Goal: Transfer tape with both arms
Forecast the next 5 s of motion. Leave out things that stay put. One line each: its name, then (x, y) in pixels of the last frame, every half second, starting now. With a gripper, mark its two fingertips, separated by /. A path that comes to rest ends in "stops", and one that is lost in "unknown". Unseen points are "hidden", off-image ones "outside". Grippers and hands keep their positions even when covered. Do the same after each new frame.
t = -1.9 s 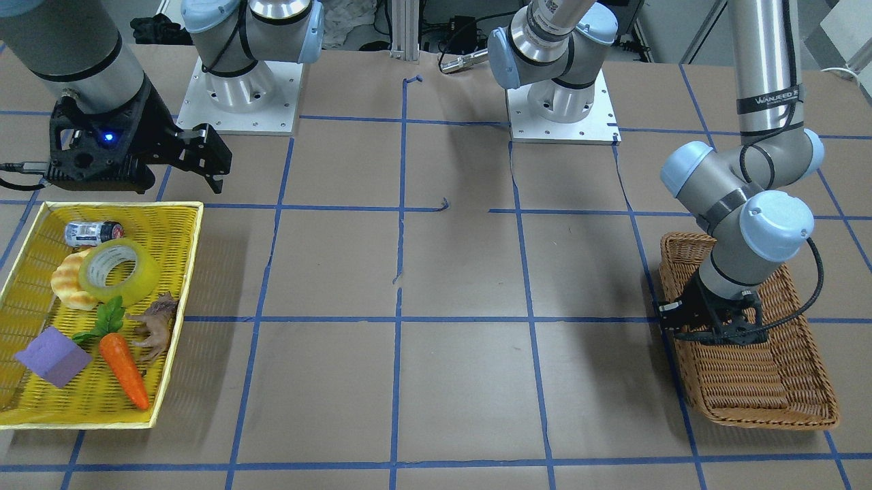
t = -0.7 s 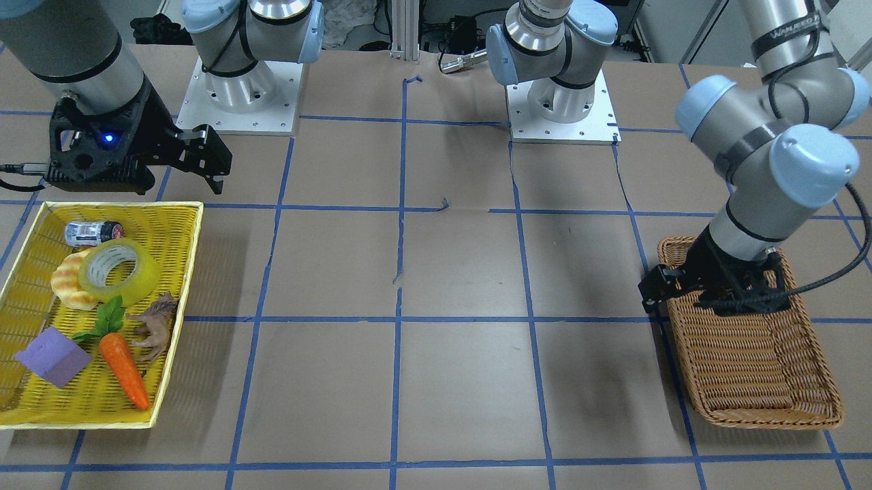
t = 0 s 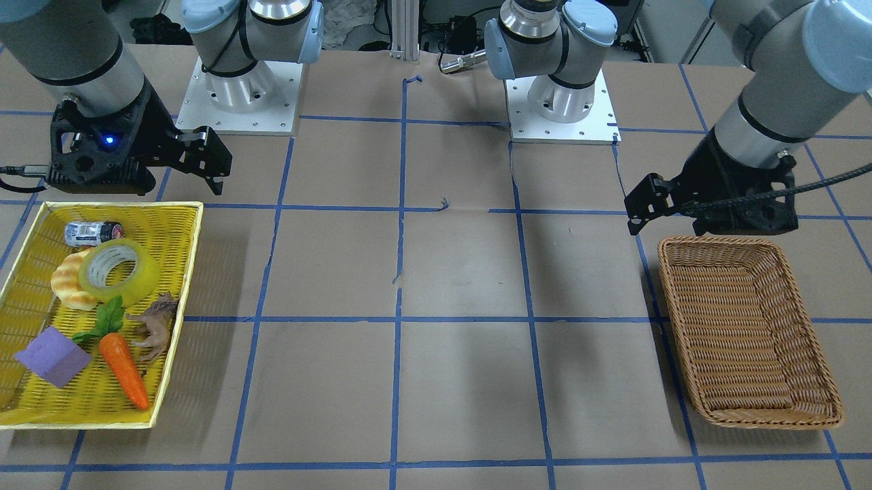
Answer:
yellow tape roll: (119, 271) (119, 271) (119, 271) (119, 271) (119, 271) (119, 271) (119, 271) (116, 270) (105, 268) (116, 267) (233, 271)
robot's left gripper: (681, 227)/(621, 226) (652, 217)/(589, 214) (649, 217)/(586, 213) (648, 217)/(586, 213) (645, 219)/(583, 215) (646, 219)/(584, 216) (646, 220)/(585, 217) stops
robot's right gripper: (218, 189)/(149, 190) (217, 190)/(148, 190) (217, 190)/(147, 190) (206, 198)/(136, 197) (132, 243)/(69, 232) (128, 270)/(81, 253) (154, 279)/(111, 261) (157, 279)/(120, 264) (142, 275)/(131, 271) (127, 274)/(116, 269) (226, 277)/(216, 271)

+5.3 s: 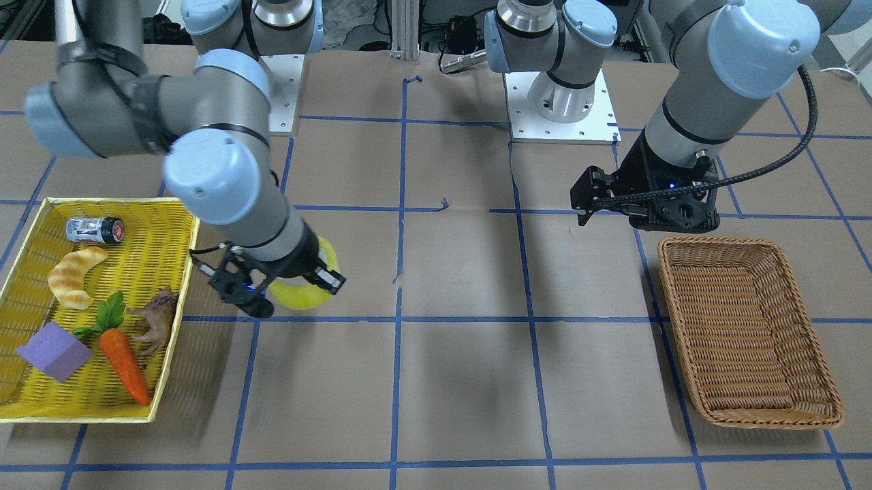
yellow tape roll: (302, 274) (399, 269) (431, 260) (433, 260) (433, 260) (433, 260) (433, 260) (433, 260) (446, 261) (481, 265) (517, 268)
robot's left gripper: (642, 226)/(582, 222) (643, 227)/(583, 223) (643, 227)/(583, 223) (631, 226)/(572, 221) (581, 226)/(525, 217) (512, 241)/(459, 235) (497, 250)/(449, 244) (489, 258)/(443, 253) (482, 257)/(441, 251) (468, 257)/(457, 256) (529, 270)/(517, 269)
robot's right gripper: (328, 284)/(318, 277) (429, 275)/(421, 268) (457, 269)/(446, 259) (454, 286)/(420, 258) (345, 297)/(300, 269) (240, 253)/(181, 239) (225, 224)/(160, 218) (222, 206)/(155, 201) (222, 198)/(154, 193) stops

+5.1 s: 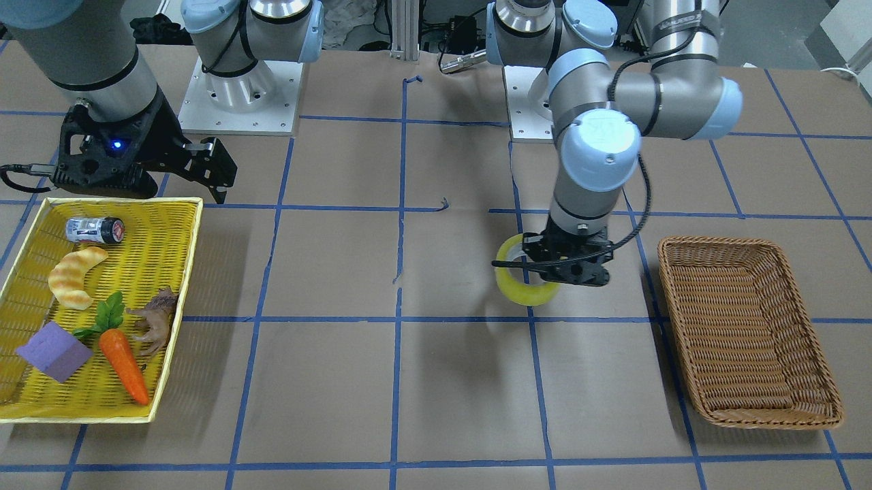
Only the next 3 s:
yellow tape roll: (527, 270) (643, 273) (730, 281) (722, 304) (720, 306) stops
robot's left gripper: (564, 273)/(552, 272) (703, 276)/(690, 274) (785, 287)/(771, 285) (758, 309)/(745, 306) (798, 308)/(750, 301) (788, 308)/(723, 300) (682, 282)/(620, 279)

